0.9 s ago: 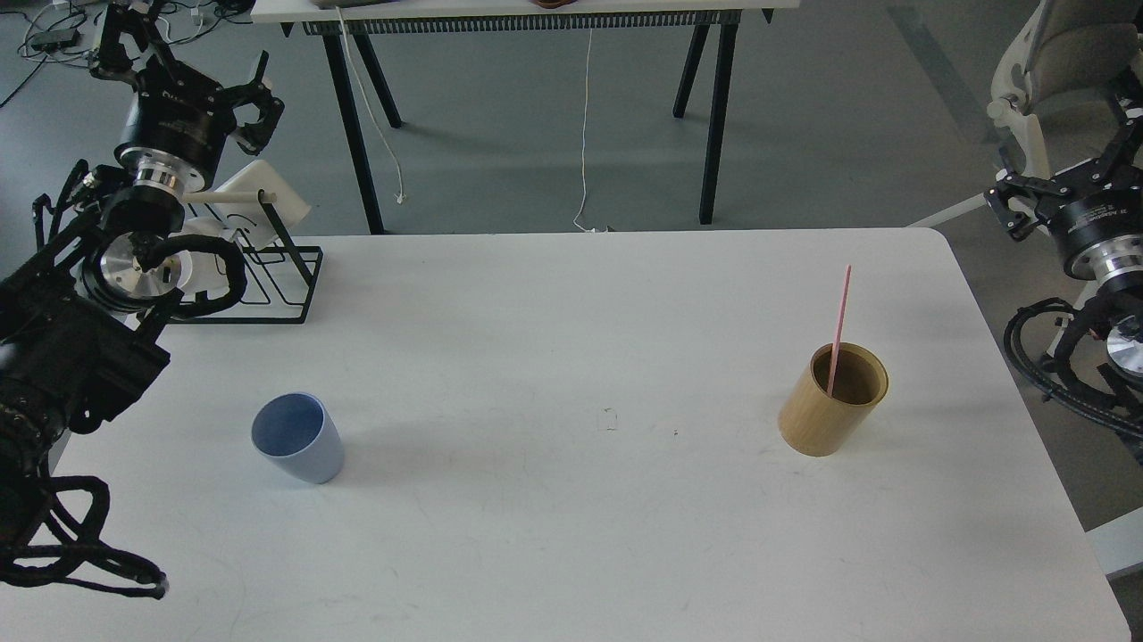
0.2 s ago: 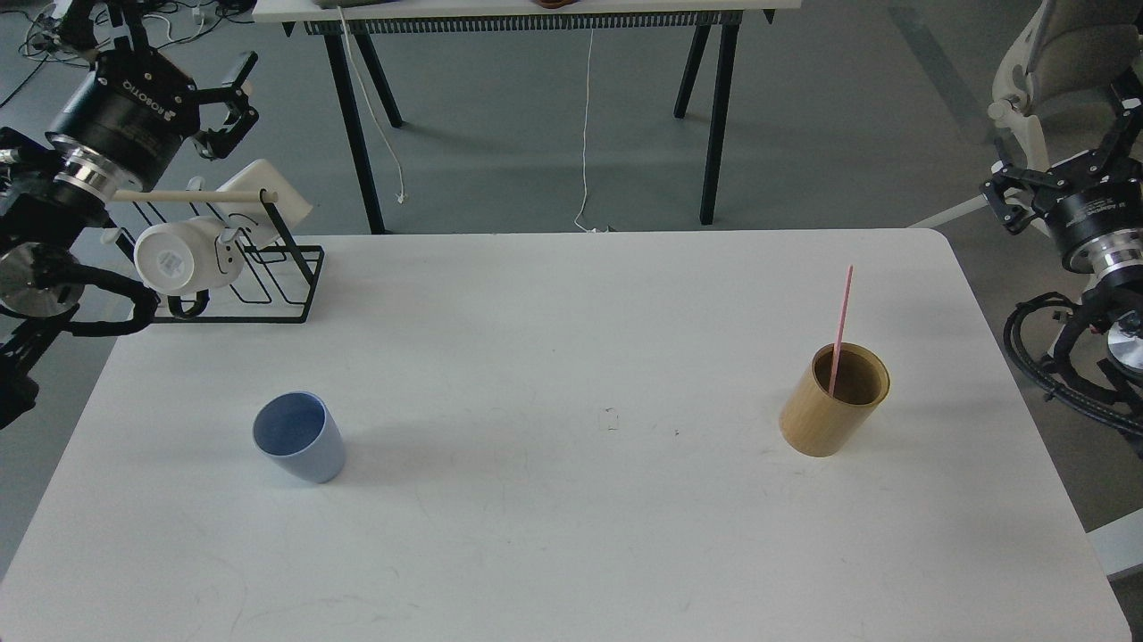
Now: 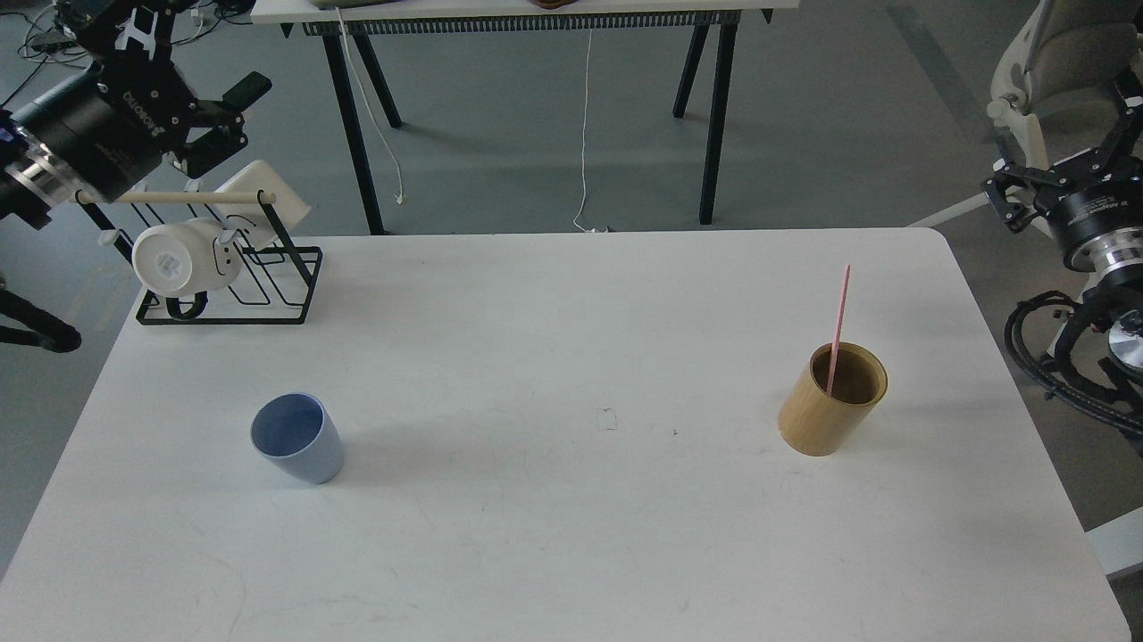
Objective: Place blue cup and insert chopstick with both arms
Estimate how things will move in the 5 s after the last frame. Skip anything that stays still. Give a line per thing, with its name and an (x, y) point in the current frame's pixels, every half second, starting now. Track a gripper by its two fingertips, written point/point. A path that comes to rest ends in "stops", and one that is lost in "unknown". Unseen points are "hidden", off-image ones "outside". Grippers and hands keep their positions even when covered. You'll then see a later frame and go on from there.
blue cup: (298, 439) (298, 439) (298, 439) (300, 439) (338, 402) (535, 382) (631, 413) (630, 432) stops
robot's left gripper: outside/(262, 90) (307, 229)/(261, 232) (267, 374)/(226, 344) (275, 407)/(270, 402) (283, 390)/(282, 388) (543, 319)/(542, 317) (627, 387)/(626, 383) (609, 400)/(602, 387) (622, 359)/(603, 332) (650, 147)/(596, 157) outside/(450, 32)
robot's right gripper: (1106, 91)/(1010, 137) (1111, 94)/(1014, 140) (1132, 91)/(1034, 138) (1137, 101)/(1039, 146) (1137, 102)/(1039, 146) outside/(1089, 65) outside/(1066, 60) outside/(1067, 77) outside/(1069, 99) outside/(1121, 149) outside/(1117, 153)

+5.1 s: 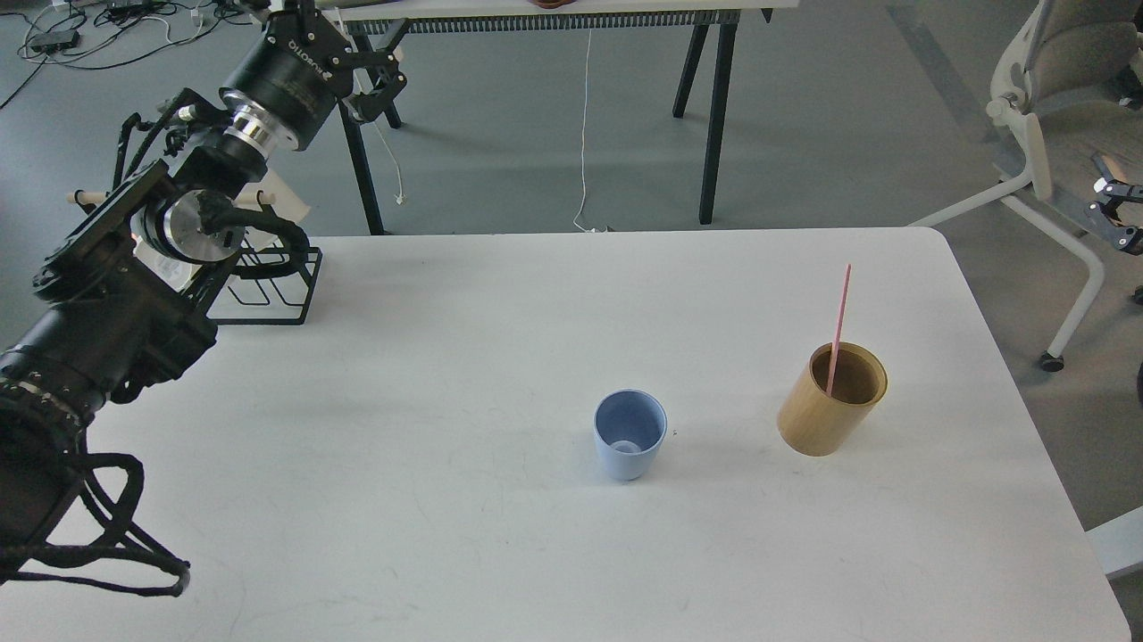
pink chopstick: (836, 350) (836, 350) (836, 350) (836, 350) (836, 349) (849, 334) (892, 219) (686, 255) (649, 322) (640, 377) (639, 382)
robot's left gripper: outside/(394, 29) outside/(285, 29) outside/(266, 25) outside/(263, 28) outside/(260, 23) outside/(241, 18) outside/(227, 9) outside/(232, 5) outside/(227, 7) outside outside
robot's right gripper: outside/(1097, 151) (1013, 52)/(989, 129) (836, 192)/(883, 202) (817, 310)/(854, 302) (827, 312)/(833, 310) (837, 303)/(840, 302) (896, 146)/(899, 144) (657, 203)/(659, 202) (639, 286)/(642, 285) (639, 313)/(674, 306) outside/(824, 24)

